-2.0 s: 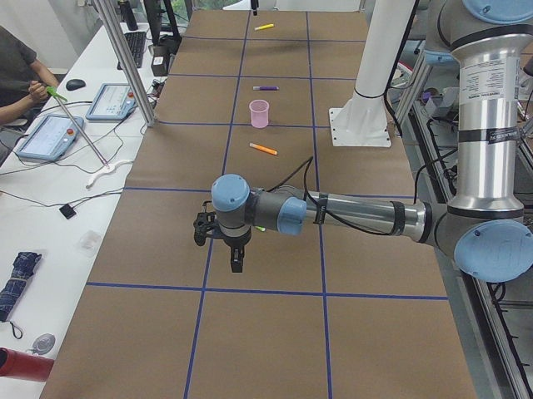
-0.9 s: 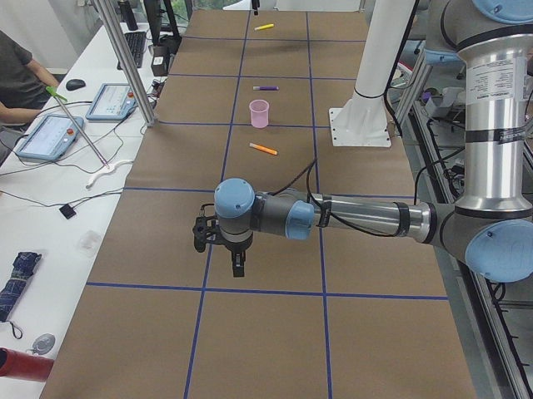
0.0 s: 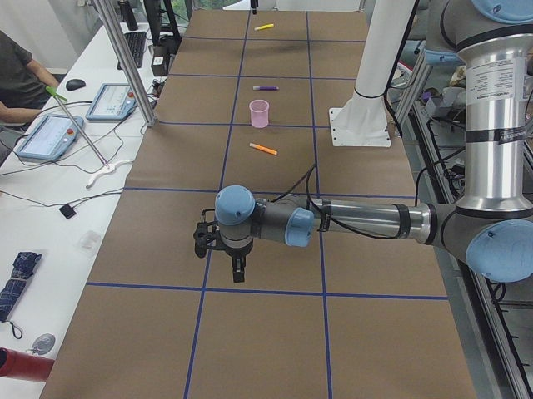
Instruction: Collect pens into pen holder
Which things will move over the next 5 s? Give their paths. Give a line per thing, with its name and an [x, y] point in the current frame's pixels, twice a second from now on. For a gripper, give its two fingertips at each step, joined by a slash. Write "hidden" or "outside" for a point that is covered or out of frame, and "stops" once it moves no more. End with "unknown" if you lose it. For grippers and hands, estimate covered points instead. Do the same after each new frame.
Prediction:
robot's right gripper: [256, 16]/[257, 9] [258, 18]/[257, 11] [261, 21]/[258, 15] [262, 25]/[259, 19] [265, 26]/[260, 20] [266, 28]/[261, 22] [266, 29]/[262, 22] [266, 30]/[262, 25] [266, 31]/[263, 26] stops

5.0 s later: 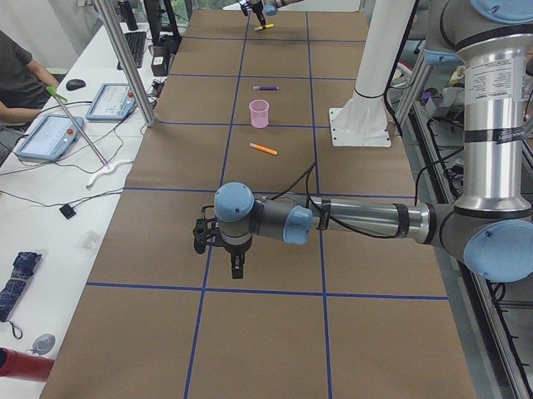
yellow pen: [264, 27] [256, 28] [247, 30] [240, 34] [238, 47] [242, 61] [246, 76] [249, 86] [256, 98] [264, 110] [265, 111]
robot's left gripper: [238, 273]/[239, 244] [238, 272]/[239, 243] [232, 267]/[235, 239] [230, 262]/[235, 234] [230, 260]/[235, 232] [229, 258]/[235, 231] [228, 255]/[234, 228] [227, 254]/[234, 227] [227, 248]/[234, 222] [225, 221]/[233, 202] [237, 217]/[249, 203]
robot's right gripper: [265, 30]/[264, 28] [261, 29]/[260, 28] [248, 26]/[248, 24] [241, 37]/[241, 35] [237, 47]/[237, 46] [243, 65]/[243, 64] [246, 83]/[246, 81] [249, 92]/[249, 90] [251, 93]/[251, 87] [253, 84]/[253, 78] [246, 62]/[249, 57]

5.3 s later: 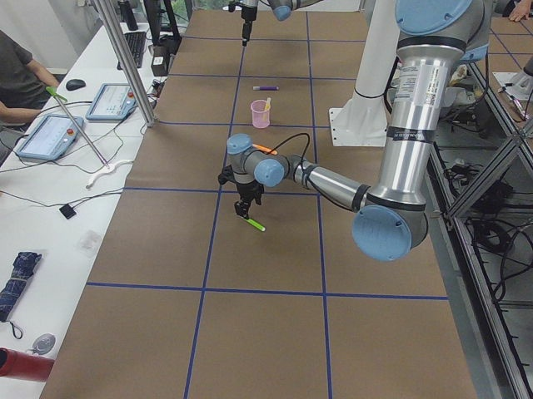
green pen: [251, 221] [251, 221] [251, 221] [251, 221] [249, 214] [243, 185] [241, 148] [248, 98] [254, 98] [260, 99] [260, 111]
robot's left gripper: [245, 219]/[256, 205] [249, 218]/[261, 206] [244, 221]/[257, 210] [243, 224]/[253, 215] [243, 224]/[252, 216] [243, 212]/[246, 210] [234, 148]/[237, 146] [243, 99]/[246, 98] [252, 93]/[255, 92] [255, 94]/[258, 93] [251, 95]/[254, 93]
robot's right gripper: [245, 51]/[248, 46] [247, 37]/[248, 33] [248, 34]/[248, 30] [250, 32]/[250, 28] [250, 32]/[250, 28] [248, 29]/[248, 25] [247, 28]/[248, 24] [247, 27]/[247, 24] [246, 27]/[247, 24] [246, 28]/[247, 25] [247, 35]/[248, 31]

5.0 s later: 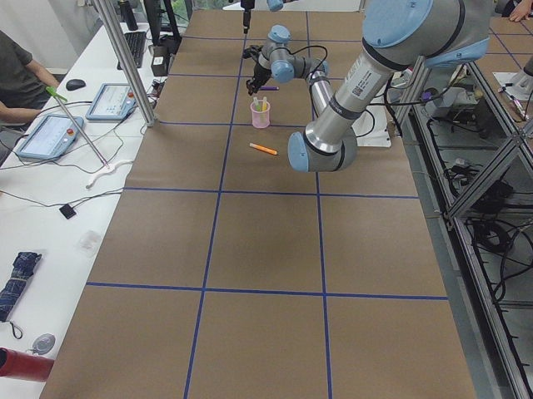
robot's left gripper: [251, 95]/[254, 93] [242, 101]/[253, 92] [239, 139]/[249, 124] [239, 148]/[249, 132] stops
robot's right gripper: [247, 34]/[248, 30] [249, 53]/[252, 49] [260, 81]/[263, 75] [264, 87]/[265, 80] [263, 89]/[263, 82] [264, 92]/[264, 85] [265, 92]/[265, 86] [266, 92]/[266, 86] [266, 90]/[266, 89] [263, 86]/[263, 84] [259, 86]/[259, 84]

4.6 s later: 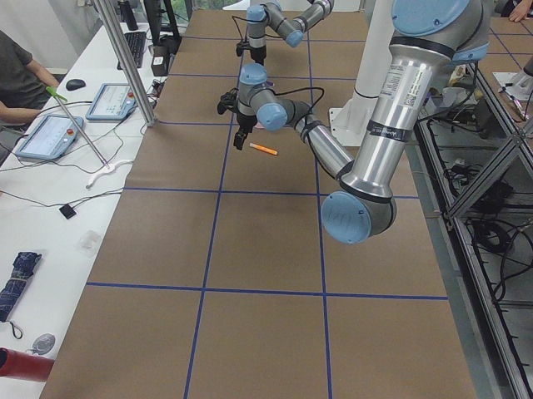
robot's left gripper: [240, 150]/[249, 134] [238, 150]/[248, 134] [238, 151]/[248, 136] [238, 153]/[248, 137] [238, 153]/[247, 137] [238, 153]/[247, 137] [239, 153]/[248, 137] [245, 143]/[253, 130] [247, 148]/[257, 138] [252, 152]/[262, 142] [258, 152]/[265, 143]
robot's right gripper: [262, 85]/[262, 83] [258, 87]/[259, 85] [256, 89]/[258, 88] [256, 91]/[258, 90] [257, 93]/[259, 92] [256, 95]/[259, 93] [254, 93]/[262, 87] [253, 77]/[259, 70] [251, 57]/[254, 49] [251, 47]/[255, 39] [252, 46]/[256, 38]

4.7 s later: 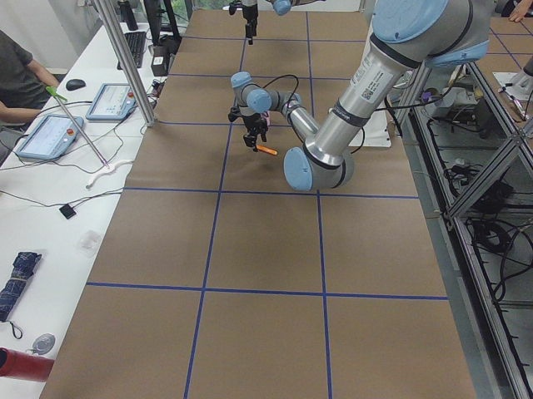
orange pen: [263, 149] [263, 149] [263, 149] [263, 149] [263, 149] [263, 148] [260, 143] [256, 124] [251, 104] [248, 87] [255, 90]
robot's left gripper: [256, 152]/[265, 142] [258, 151]/[265, 143] [258, 151]/[264, 144] [260, 152]/[265, 146] [260, 152]/[265, 147] [261, 151]/[264, 148] [260, 147]/[262, 145] [249, 118]/[250, 116] [241, 84]/[243, 82] [246, 87]/[247, 86] [256, 91]/[258, 90]

